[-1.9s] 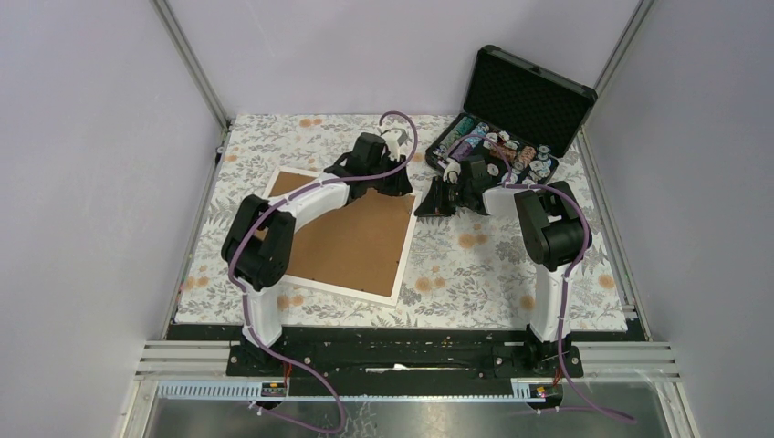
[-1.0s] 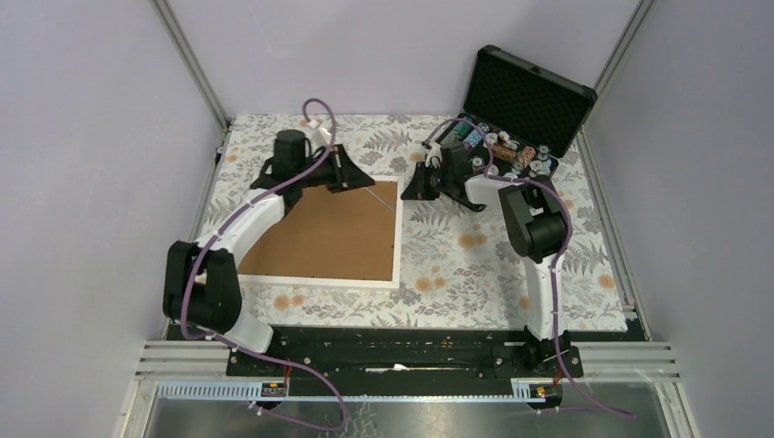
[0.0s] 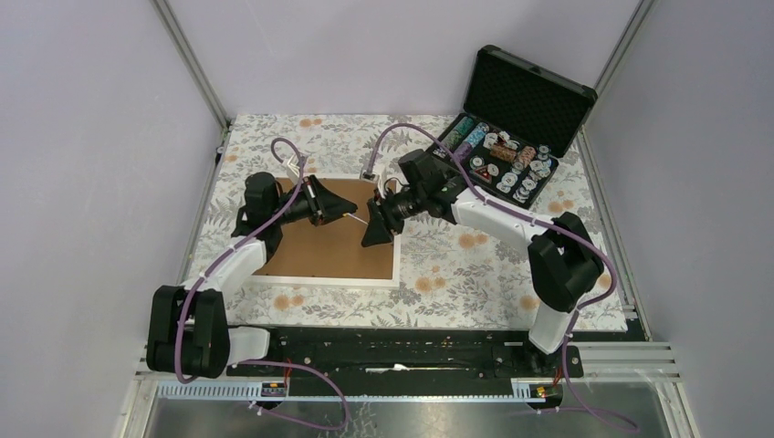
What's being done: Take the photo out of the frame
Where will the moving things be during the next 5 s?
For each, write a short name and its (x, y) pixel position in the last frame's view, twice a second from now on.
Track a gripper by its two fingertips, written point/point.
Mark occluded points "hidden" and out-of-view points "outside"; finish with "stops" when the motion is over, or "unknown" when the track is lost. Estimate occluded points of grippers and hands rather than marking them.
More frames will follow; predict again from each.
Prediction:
thin screwdriver: (346, 214) (355, 230) (359, 243) (356, 246) (354, 248) (356, 248) (357, 248) (359, 244) stops
robot's left gripper: (356, 207)/(357, 205) (356, 228)/(358, 226) (362, 243)/(364, 242) (367, 246)/(368, 246) (352, 246)/(354, 245) (354, 246)/(356, 246) (356, 245)/(358, 245) (359, 241)/(360, 241) stops
robot's right gripper: (362, 244)/(366, 236) (371, 251)/(371, 251) (380, 266)/(380, 266) (384, 270)/(384, 269) (402, 243)/(413, 235) (399, 247)/(408, 245) (400, 248)/(407, 246) (400, 249)/(405, 248) stops

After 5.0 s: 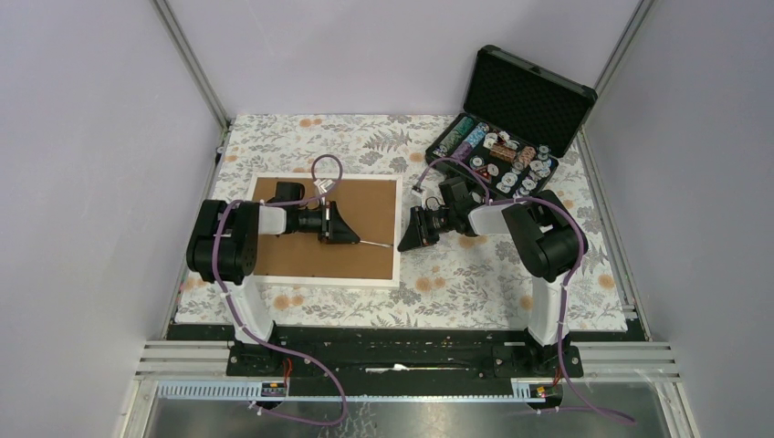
thin screwdriver: (360, 242) (361, 240) (362, 238) (362, 238) (392, 247) (367, 250) (357, 242) (352, 237) stops
robot's left gripper: (358, 239)/(360, 238) (361, 238)/(362, 237) (362, 237)/(364, 236) (363, 237)/(364, 235) (391, 238)/(393, 238) (368, 245)/(370, 244) (352, 232)/(354, 231) (353, 230)/(355, 229) (355, 230)/(357, 229) (353, 231)/(354, 229) (350, 228)/(351, 226)

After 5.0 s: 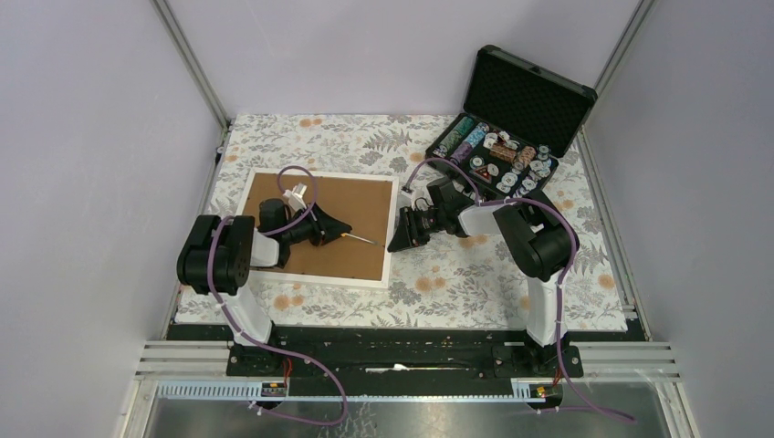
thin screwdriver: (348, 236) (354, 235) (360, 234) (366, 232) hidden hidden hidden hidden (305, 189) (302, 191) (291, 194)
robot's left gripper: (350, 228)/(351, 226) (355, 229)/(357, 227) (360, 227)/(362, 225) (373, 223)/(376, 223) (377, 226)/(381, 225) (387, 228)/(392, 228) (393, 229)/(399, 229) (361, 207)/(365, 206) (308, 181)/(310, 179) (305, 182)/(307, 180) (291, 183)/(293, 181)
robot's right gripper: (389, 250)/(392, 249) (389, 250)/(392, 249) (389, 249)/(392, 249) (390, 250)/(393, 250) (390, 250)/(393, 250) (393, 251)/(395, 252) (393, 251)/(395, 252) (387, 242)/(397, 242) (374, 253)/(393, 249) (380, 238)/(387, 236) (378, 189)/(394, 179)

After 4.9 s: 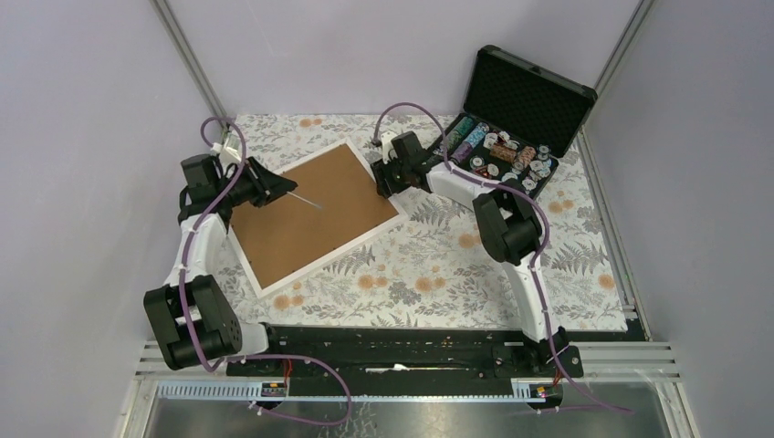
white picture frame with brown backing: (310, 214) (310, 214) (310, 214) (303, 218) (295, 222) (291, 224) (291, 224) (291, 224) (296, 228) (302, 234) (308, 240)
thin screwdriver: (293, 195) (283, 190) (282, 194) (281, 196) (281, 198) (281, 199) (281, 200) (279, 201) (280, 204) (282, 208) (284, 213)
robot's left gripper: (294, 184)/(295, 182) (282, 178)/(283, 176) (281, 181)/(283, 179) (282, 186)/(283, 184) (281, 188)/(283, 186) (282, 189)/(283, 187) (282, 190)/(283, 188) (280, 191)/(281, 189) (279, 191)/(280, 189) (280, 193)/(281, 191) (284, 202)/(285, 200)
robot's right gripper: (378, 192)/(392, 184) (374, 199)/(395, 189) (388, 221)/(411, 223) (390, 209)/(397, 212) (409, 180)/(409, 180) (377, 201)/(392, 199) (350, 213)/(378, 210) (353, 210)/(374, 209) (364, 201)/(374, 200) (380, 192)/(388, 190) (372, 207)/(379, 205)

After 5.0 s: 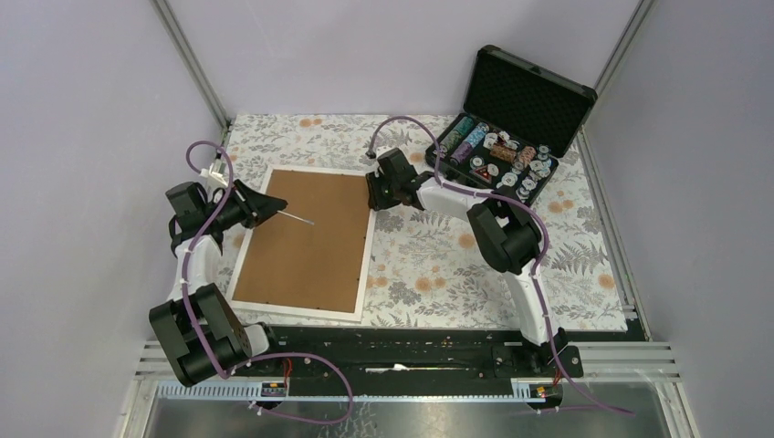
thin screwdriver: (284, 213) (301, 209) (317, 202) (325, 206) (327, 210) (329, 209) (334, 210) (328, 197) (327, 187) (336, 191) (338, 191)
robot's left gripper: (284, 203)/(286, 201) (300, 199)/(301, 197) (317, 186)/(318, 185) (329, 193)/(330, 192) (321, 202)/(328, 202) (332, 200)/(333, 198) (338, 200)/(339, 200) (331, 188)/(332, 187) (329, 179)/(331, 177) (338, 184)/(339, 182) (342, 183)/(343, 181)
robot's right gripper: (372, 207)/(379, 205) (365, 213)/(387, 197) (345, 222)/(353, 201) (337, 230)/(337, 230) (346, 238)/(346, 238) (343, 236)/(343, 236) (344, 235)/(344, 235) (362, 205)/(369, 194) (379, 193)/(395, 190) (379, 201)/(390, 201) (380, 202)/(387, 202)

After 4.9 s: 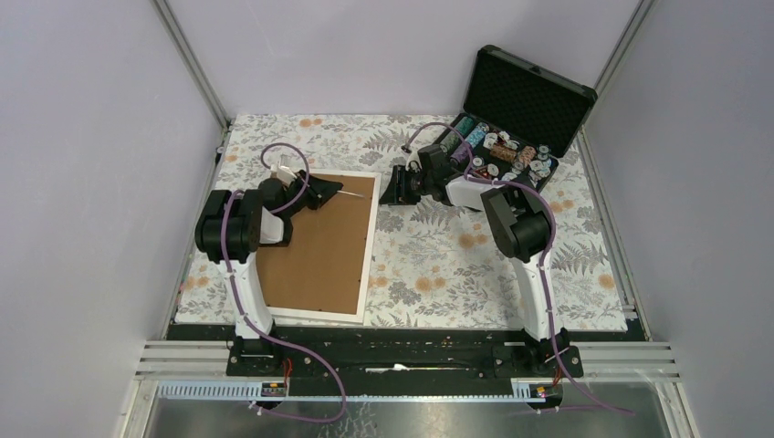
thin screwdriver: (337, 191) (341, 193) (343, 192) (346, 191) (349, 187) (355, 187) (358, 189) hidden hidden (339, 221) (335, 222)
robot's left gripper: (341, 185)/(342, 183) (345, 187)/(346, 185) (346, 186)/(348, 185) (349, 185)/(350, 183) (354, 178)/(356, 177) (359, 176)/(362, 175) (365, 176)/(369, 176) (372, 175)/(376, 175) (356, 173)/(359, 173) (342, 206)/(344, 204) (338, 214)/(340, 213)
robot's right gripper: (380, 202)/(388, 202) (378, 200)/(386, 201) (377, 201)/(384, 201) (375, 200)/(378, 200) (378, 197)/(378, 197) (378, 198)/(378, 198) (379, 197)/(379, 197) (379, 197)/(379, 197) (376, 203)/(383, 203) (375, 229)/(384, 230) (365, 222)/(368, 223)

